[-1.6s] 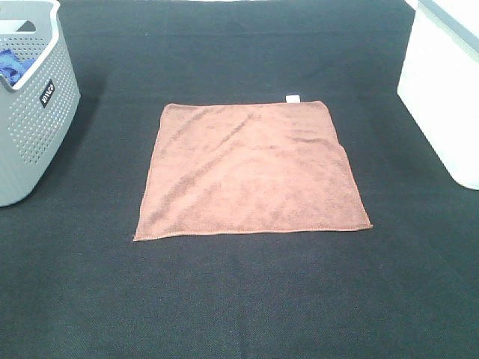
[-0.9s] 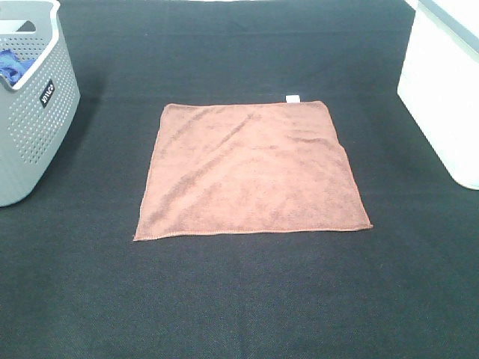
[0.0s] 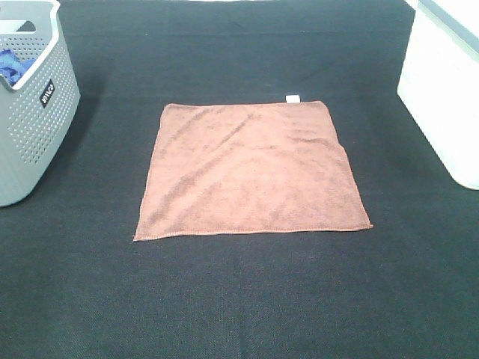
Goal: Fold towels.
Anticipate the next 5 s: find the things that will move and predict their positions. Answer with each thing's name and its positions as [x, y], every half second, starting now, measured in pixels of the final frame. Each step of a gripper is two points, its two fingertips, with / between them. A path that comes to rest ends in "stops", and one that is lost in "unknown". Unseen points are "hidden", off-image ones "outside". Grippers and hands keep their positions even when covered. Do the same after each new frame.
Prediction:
left gripper: outside outside outside outside outside outside outside [104, 209]/[67, 233] [118, 207]/[85, 230] [158, 207]/[122, 225] [183, 197]/[147, 216]
right gripper: outside outside outside outside outside outside outside [373, 204]/[423, 218] [352, 193]/[394, 211] [349, 186]/[388, 206] [319, 191]/[358, 205]

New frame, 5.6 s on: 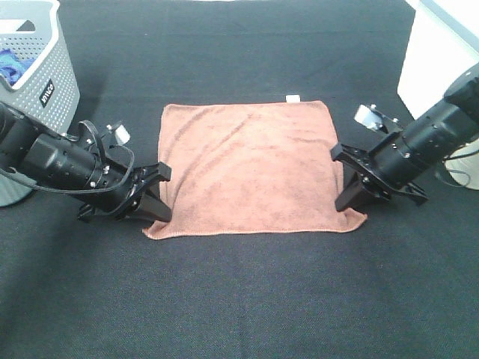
orange towel: [251, 171] [248, 185] [245, 199] [249, 155] [247, 143] [247, 145] [247, 146] [247, 146] [247, 146] [231, 145] [228, 143]
left gripper: [170, 217]/[166, 221] [151, 236]/[147, 240] [132, 254]/[129, 259] [149, 145]/[146, 149] [166, 117]/[163, 122] [175, 120]/[166, 124] [183, 119]/[148, 125] [179, 134]/[139, 141] [179, 142]/[151, 146] [157, 136]/[145, 139] [171, 122]/[167, 127]
right gripper: [337, 206]/[341, 210] [345, 222]/[349, 225] [354, 237]/[358, 241] [341, 127]/[345, 131] [331, 119]/[334, 122] [325, 123]/[336, 125] [323, 130]/[359, 136] [326, 140]/[373, 147] stops

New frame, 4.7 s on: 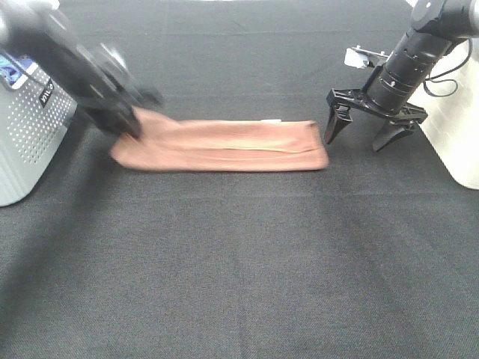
orange towel: [219, 144] [236, 142] [253, 140] [258, 144] [259, 145] [259, 145] [259, 145] [264, 146] stops
left gripper: [139, 130]/[135, 135] [199, 116]/[194, 120] [258, 101]/[254, 104] [297, 103]/[272, 119] [289, 96]/[257, 115] [258, 84]/[228, 101] [228, 72]/[198, 86] [228, 74]/[198, 88] [226, 53]/[195, 68] outside outside
right gripper: [327, 142]/[376, 150] [326, 142]/[374, 150] [324, 141]/[372, 150] [324, 141]/[372, 150] [299, 134]/[342, 148] [261, 123]/[296, 145] [224, 111]/[251, 142] [266, 129]/[294, 150] [301, 105]/[341, 116] [347, 45]/[403, 59] outside

